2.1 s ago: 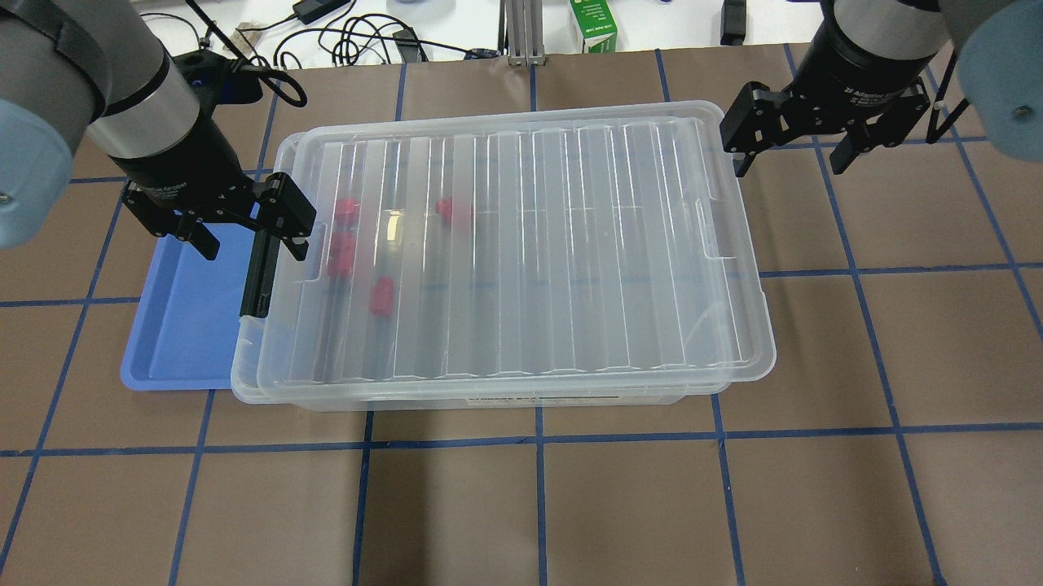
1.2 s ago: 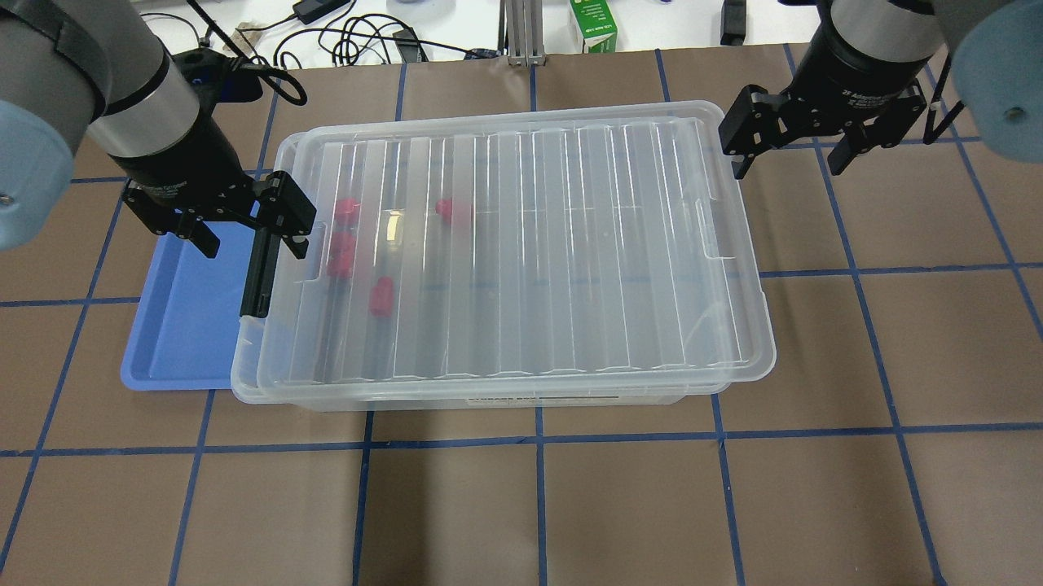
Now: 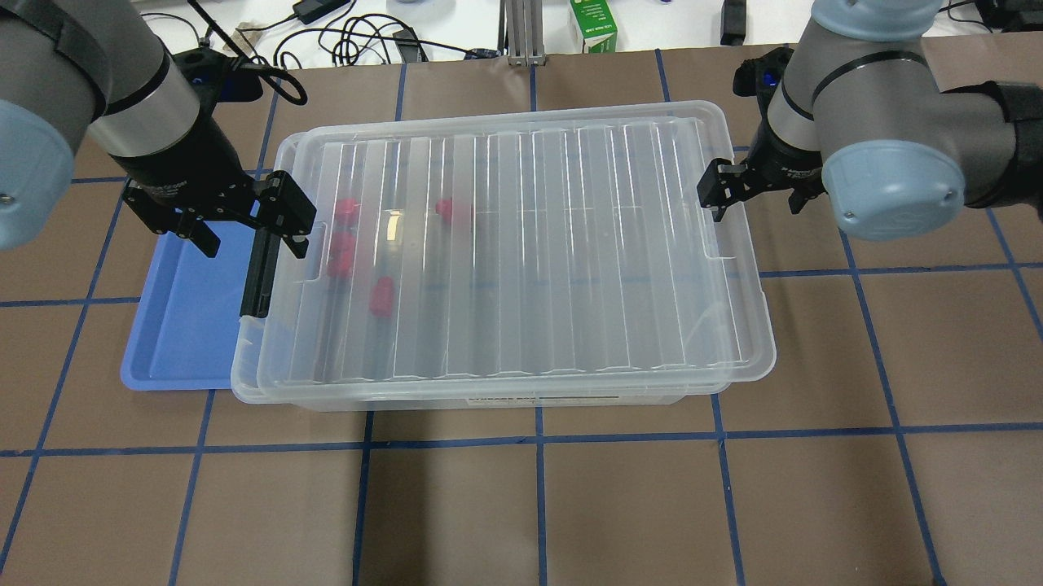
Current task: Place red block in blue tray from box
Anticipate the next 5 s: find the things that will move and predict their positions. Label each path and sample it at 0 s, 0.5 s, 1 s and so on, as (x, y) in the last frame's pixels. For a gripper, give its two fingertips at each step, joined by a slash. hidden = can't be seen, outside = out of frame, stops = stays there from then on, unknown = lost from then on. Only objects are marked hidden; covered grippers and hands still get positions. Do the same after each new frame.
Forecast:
clear plastic lid: (512, 247) (512, 247) (522, 246) (554, 246) (585, 246) (612, 245) (636, 245) (664, 246) (681, 247) stops
robot's left gripper: (220, 251)/(301, 251) (222, 249)/(302, 249) (222, 249)/(302, 249) (221, 248)/(302, 248) (221, 247)/(302, 247) (223, 248)/(303, 248) (225, 247)/(305, 247) (225, 245)/(304, 245) (225, 246)/(304, 245) (241, 245)/(316, 243) (282, 252)/(339, 251)
robot's right gripper: (721, 213)/(792, 206) (719, 219)/(788, 210) (733, 219)/(801, 210) (772, 211)/(840, 202) (802, 210)/(871, 199) (831, 210)/(900, 198) (852, 209)/(921, 195) (892, 211)/(963, 194) (917, 214)/(988, 197) (939, 198)/(1016, 180) (977, 162)/outside

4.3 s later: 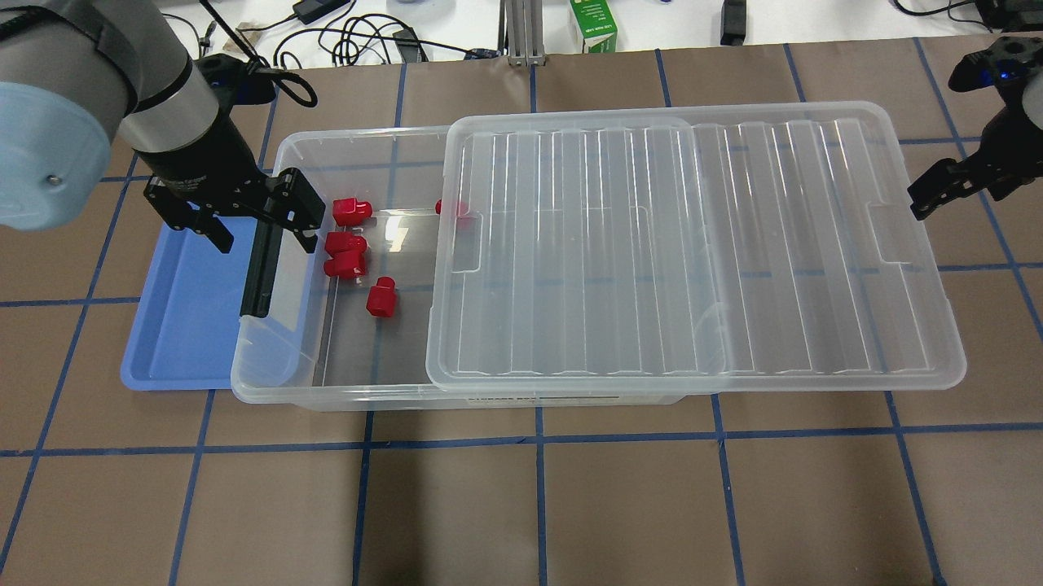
red block: (381, 296) (381, 296) (381, 296) (381, 296) (381, 296) (381, 296) (381, 296) (381, 296) (373, 290) (355, 252) (316, 207)
robot's left gripper: (233, 247)/(310, 246) (267, 246)/(328, 244) (299, 265)/(352, 264) (322, 277)/(371, 277) (335, 280)/(381, 281) (350, 287)/(394, 287) (356, 295)/(399, 295) (361, 301)/(400, 300) (369, 297)/(389, 296) (357, 260)/(378, 259) (309, 211)/(334, 210)
robot's right gripper: (921, 211)/(994, 194) (976, 174)/outside (919, 147)/(1014, 141) (825, 136)/(917, 137) (813, 132)/(904, 134) (777, 142)/(868, 146) (753, 144)/(843, 151) (751, 145)/(841, 153) (754, 147)/(843, 154) (754, 154)/(844, 160) (744, 173)/(828, 178)

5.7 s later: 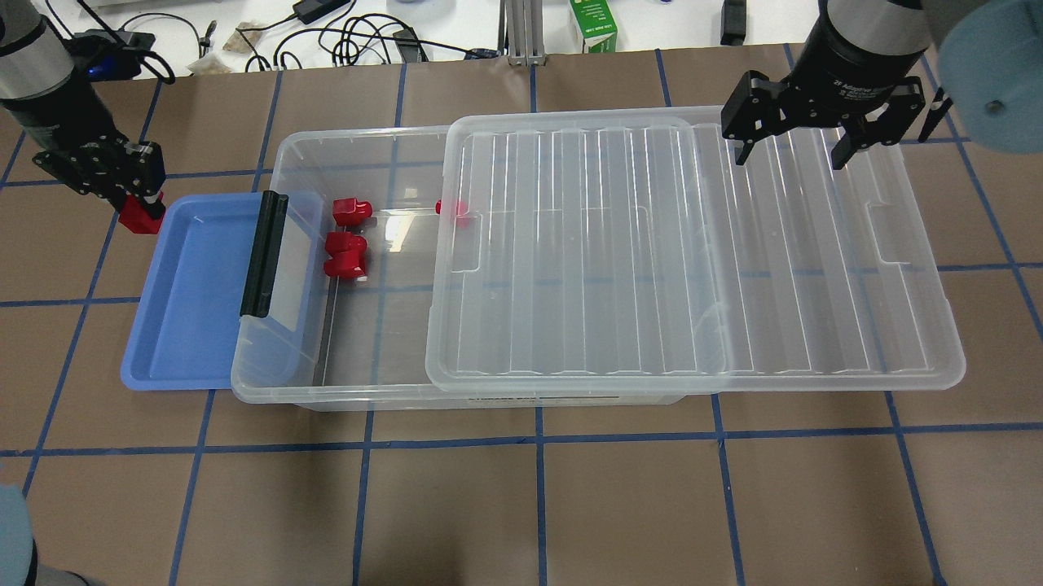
clear plastic lid: (681, 247) (681, 247) (681, 247) (681, 247) (681, 247) (681, 247) (663, 247) (623, 246) (573, 247) (544, 248) (527, 248)
red block: (140, 213) (149, 238) (169, 255) (191, 271) (207, 281) (214, 283) stops
robot's left gripper: (136, 216)/(161, 216) (155, 252)/(177, 253) (180, 272)/(200, 273) (195, 281)/(215, 281) (202, 285)/(221, 286) (203, 287)/(226, 287) (172, 262)/(225, 264) (162, 228)/(223, 229) (193, 200)/(265, 199) (223, 213)/(301, 210) (226, 218)/(305, 215)
robot's right gripper: (743, 156)/(832, 162) (743, 157)/(832, 160) (751, 157)/(839, 156) (866, 163)/(950, 157) (965, 204)/outside (947, 249)/(1022, 245) (920, 251)/(994, 249) (868, 242)/(941, 243) (820, 241)/(892, 245) (767, 239)/(838, 246) (743, 237)/(814, 243)

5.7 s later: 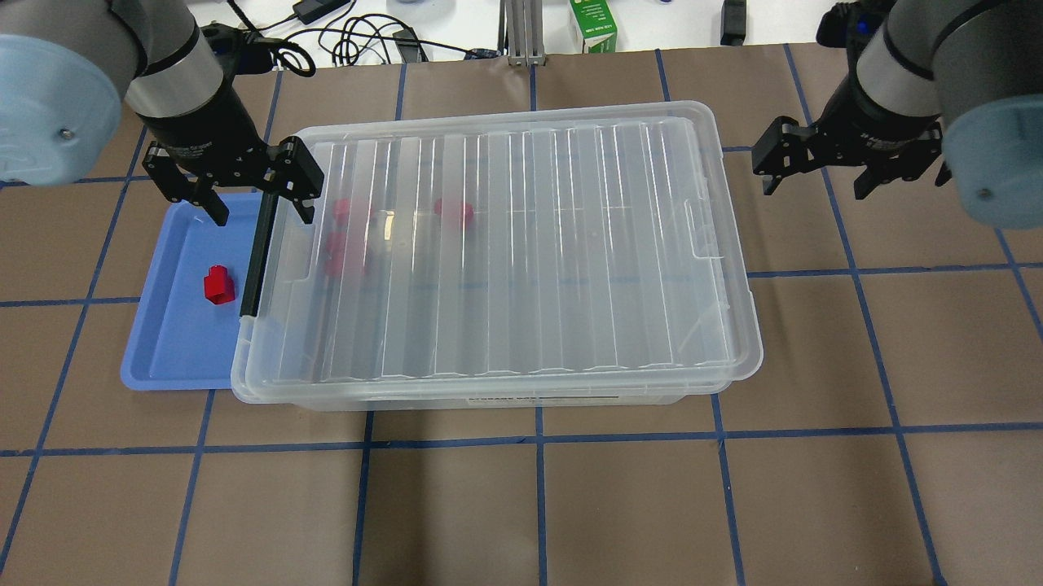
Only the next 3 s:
robot's left gripper: (229, 220)/(307, 218) (230, 222)/(308, 219) (234, 228)/(311, 224) (233, 236)/(311, 233) (240, 241)/(316, 237) (237, 244)/(314, 240) (224, 238)/(304, 234)
robot's right gripper: (770, 187)/(853, 192) (747, 190)/(841, 196) (736, 188)/(829, 195) stops

